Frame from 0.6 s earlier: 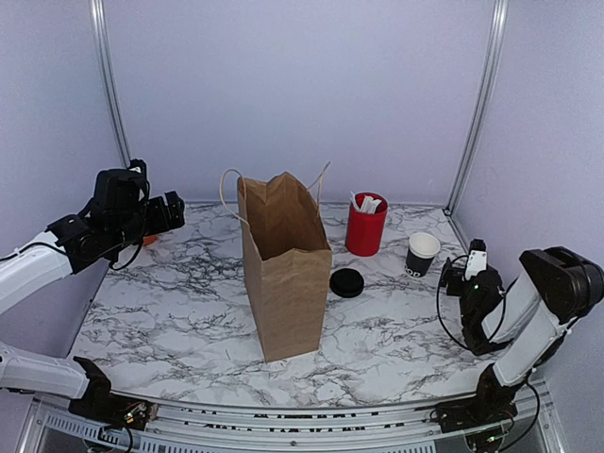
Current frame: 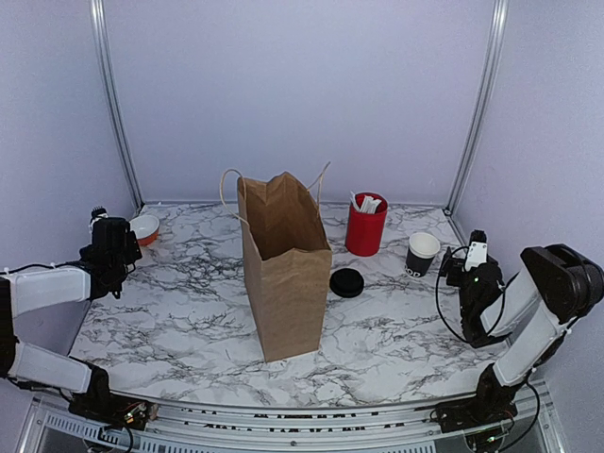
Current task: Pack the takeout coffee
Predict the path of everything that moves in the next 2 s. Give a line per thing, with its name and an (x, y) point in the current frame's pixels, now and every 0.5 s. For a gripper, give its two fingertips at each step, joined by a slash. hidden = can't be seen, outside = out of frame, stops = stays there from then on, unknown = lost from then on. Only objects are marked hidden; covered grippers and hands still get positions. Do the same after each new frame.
robot's left gripper: (93, 251)/(127, 239) (99, 262)/(132, 253) (107, 254)/(140, 247) stops

